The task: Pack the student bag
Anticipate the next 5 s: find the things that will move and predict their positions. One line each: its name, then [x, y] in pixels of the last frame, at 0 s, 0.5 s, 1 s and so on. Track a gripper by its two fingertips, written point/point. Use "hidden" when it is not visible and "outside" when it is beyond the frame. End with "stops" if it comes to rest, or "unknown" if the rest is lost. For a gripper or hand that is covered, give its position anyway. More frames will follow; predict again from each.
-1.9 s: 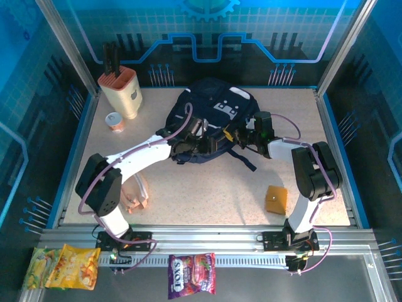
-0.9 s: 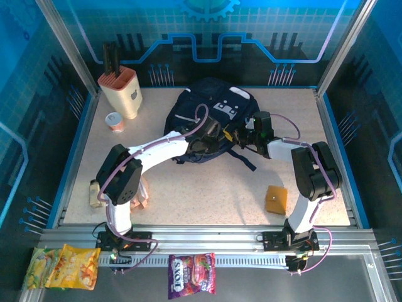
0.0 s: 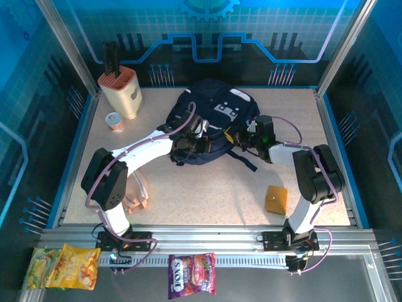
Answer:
navy blue backpack: [212, 123] [215, 125] [219, 129] [219, 129] [225, 129] [231, 130] stops
robot's left gripper: [207, 149]/[207, 149] [213, 148]/[214, 148] [233, 154]/[234, 155] [232, 155]/[232, 156] [209, 155]/[210, 155] [204, 146]/[204, 146] [215, 148]/[215, 148] [215, 149]/[215, 149] [214, 150]/[215, 150] [202, 144]/[203, 144] [199, 128]/[200, 128]
robot's right gripper: [226, 132]/[226, 134] [232, 132]/[235, 141] [239, 138]/[243, 151] [233, 140]/[236, 149] [243, 142]/[244, 144] [255, 133]/[259, 143] [244, 140]/[250, 156] [241, 136]/[246, 152] [240, 135]/[244, 151] [242, 141]/[244, 145] [244, 141]/[247, 145]

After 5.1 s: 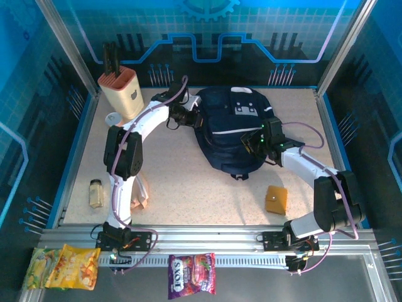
pink pencil case: [130, 186] [130, 186] [130, 186] [133, 183] [146, 172] [163, 156] [183, 137] [209, 116] [264, 112] [278, 121] [279, 125]
robot's left gripper: [197, 124]/[200, 124] [162, 134]/[175, 131] [128, 169]/[140, 162] [132, 172]/[137, 169] [148, 148]/[148, 148] [164, 133]/[164, 133] [166, 132]/[167, 130] [167, 126]/[179, 117] [211, 129]/[227, 139] [219, 136]/[228, 151] [225, 140]/[230, 150]
robot's right gripper: [243, 140]/[246, 145] [243, 137]/[254, 149] [240, 135]/[257, 146] [233, 137]/[251, 146] [211, 140]/[229, 142] [174, 156]/[190, 146] [176, 154]/[180, 151] [215, 126]/[216, 125] [269, 122]/[270, 122] [277, 129]/[279, 130] [277, 131]/[279, 132]

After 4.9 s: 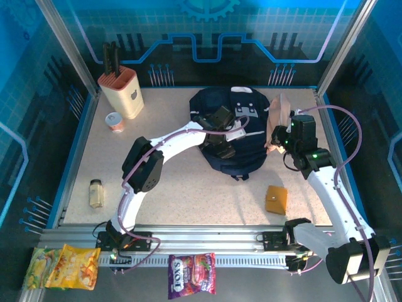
pink pencil case: [278, 123] [284, 136] [283, 158] [279, 155] [268, 135] [259, 127] [256, 125] [257, 129] [258, 132] stops
robot's left gripper: [224, 139]/[230, 153] [229, 142]/[230, 145] [229, 135]/[229, 136] [229, 121]/[229, 121] [231, 111]/[231, 111] [233, 108]/[233, 108] [231, 107]/[231, 107] stops
robot's right gripper: [277, 131]/[279, 131] [286, 134]/[289, 136] [294, 151]/[296, 152] [283, 142]/[284, 143] [277, 123]/[277, 123] [265, 116]/[265, 116] [258, 109]/[258, 110] [254, 114]/[254, 115] [272, 123]/[271, 129] [268, 141]/[270, 154] [260, 145]/[265, 155]

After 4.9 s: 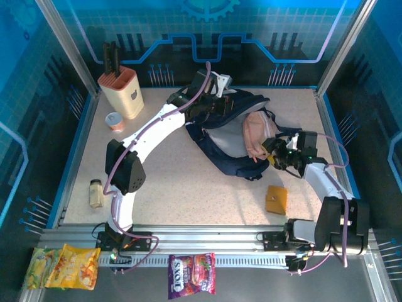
navy blue backpack: [231, 131] [231, 131] [230, 131] [229, 131] [228, 131] [228, 130] [227, 130] [227, 130] [227, 130] [227, 130] [221, 126]
pink pencil case: [259, 135] [257, 133] [253, 137] [237, 132] [235, 128] [232, 123] [231, 121] hidden hidden hidden hidden
robot's left gripper: [230, 104]/[230, 104] [230, 105]/[230, 105] [229, 104]/[230, 104] [227, 106]/[227, 106] [228, 107]/[229, 107] [227, 107]/[228, 107] [220, 111]/[232, 114] [186, 126]/[195, 121] [193, 128]/[198, 124] [198, 127]/[200, 125] [193, 126]/[193, 125]
robot's right gripper: [262, 145]/[267, 156] [261, 148]/[261, 149] [257, 149]/[258, 149] [245, 142]/[245, 143] [234, 128]/[234, 129] [238, 126]/[242, 135] [271, 137]/[279, 151] [267, 137]/[278, 150] [258, 136]/[268, 148] [245, 140]/[253, 150] [240, 126]/[249, 133]

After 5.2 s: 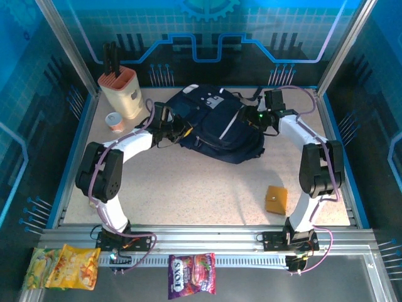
navy blue backpack: [217, 124] [217, 124] [217, 124] [217, 124] [218, 124] [219, 123] [215, 124] [210, 126] [206, 127] stops
robot's left gripper: [191, 129]/[191, 129] [193, 130]/[193, 129] [193, 130]/[193, 130] [194, 130]/[194, 130] [194, 130]/[194, 130] [194, 129]/[194, 129] [197, 126]/[197, 126] [181, 124]/[188, 117] [172, 139]/[177, 131] [177, 138]/[179, 133] [179, 135]/[179, 135]
robot's right gripper: [239, 117]/[249, 123] [224, 135]/[237, 137] [197, 146]/[205, 147] [195, 142]/[203, 143] [202, 143]/[204, 143] [216, 149]/[217, 149] [247, 150]/[247, 150] [223, 150]/[223, 149] [191, 150]/[191, 150] [190, 150]/[190, 150] [208, 156]/[208, 156]

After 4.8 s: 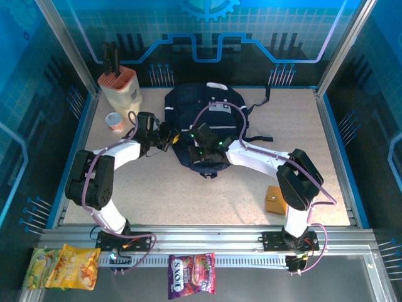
navy blue backpack: [205, 127] [205, 127] [205, 127] [204, 127] [203, 127] [198, 127] [194, 127] [193, 127] [194, 127] [197, 128] [202, 128]
robot's left gripper: [179, 135]/[179, 135] [179, 135]/[179, 134] [178, 134]/[178, 133] [174, 134]/[174, 133] [174, 133]/[174, 133] [156, 136]/[163, 126] [162, 155]/[166, 147] [170, 148]/[171, 147] [171, 147]/[171, 147] [175, 148]/[176, 147] [182, 150]/[182, 150]
robot's right gripper: [195, 152]/[195, 152] [222, 154]/[223, 154] [235, 150]/[235, 150] [231, 153]/[234, 152] [233, 151]/[233, 151] [212, 155]/[212, 155] [191, 159]/[191, 159] [191, 159]/[192, 159] [214, 150]/[214, 150] [228, 138]/[229, 138] [228, 136]/[239, 137]

